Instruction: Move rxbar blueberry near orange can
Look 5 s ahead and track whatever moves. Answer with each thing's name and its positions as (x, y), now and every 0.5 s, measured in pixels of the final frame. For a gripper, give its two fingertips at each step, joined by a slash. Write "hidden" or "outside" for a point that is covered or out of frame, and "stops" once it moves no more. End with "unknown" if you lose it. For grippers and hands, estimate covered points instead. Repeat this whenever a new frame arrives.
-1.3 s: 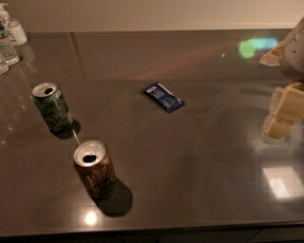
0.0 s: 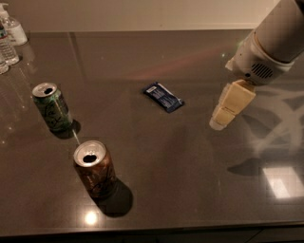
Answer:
blue RXBAR snack bar: (163, 97) (163, 97) (163, 97) (163, 97) (163, 97) (163, 97) (162, 99) (161, 100) (166, 101) (165, 106) (164, 111)
robot gripper: (215, 127)/(227, 67) (192, 118)/(212, 70) (174, 113)/(197, 74) (160, 111)/(185, 78) (152, 112)/(176, 82) (150, 112)/(172, 86) (151, 108)/(166, 90) (153, 104)/(161, 94) (159, 105)/(166, 94) (158, 111)/(165, 99) (157, 117)/(164, 104)

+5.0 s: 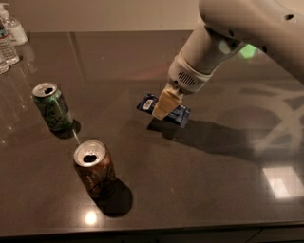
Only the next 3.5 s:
blue RXBAR snack bar: (164, 111) (158, 124) (153, 139) (152, 150) (150, 159) (149, 166) (149, 170) (149, 172)
robot gripper: (157, 117)/(164, 104) (152, 132)/(159, 117) (148, 148)/(154, 131) (146, 159)/(153, 141) (145, 169)/(152, 150) (144, 178)/(151, 158) (143, 185)/(151, 152) (141, 193)/(152, 139)

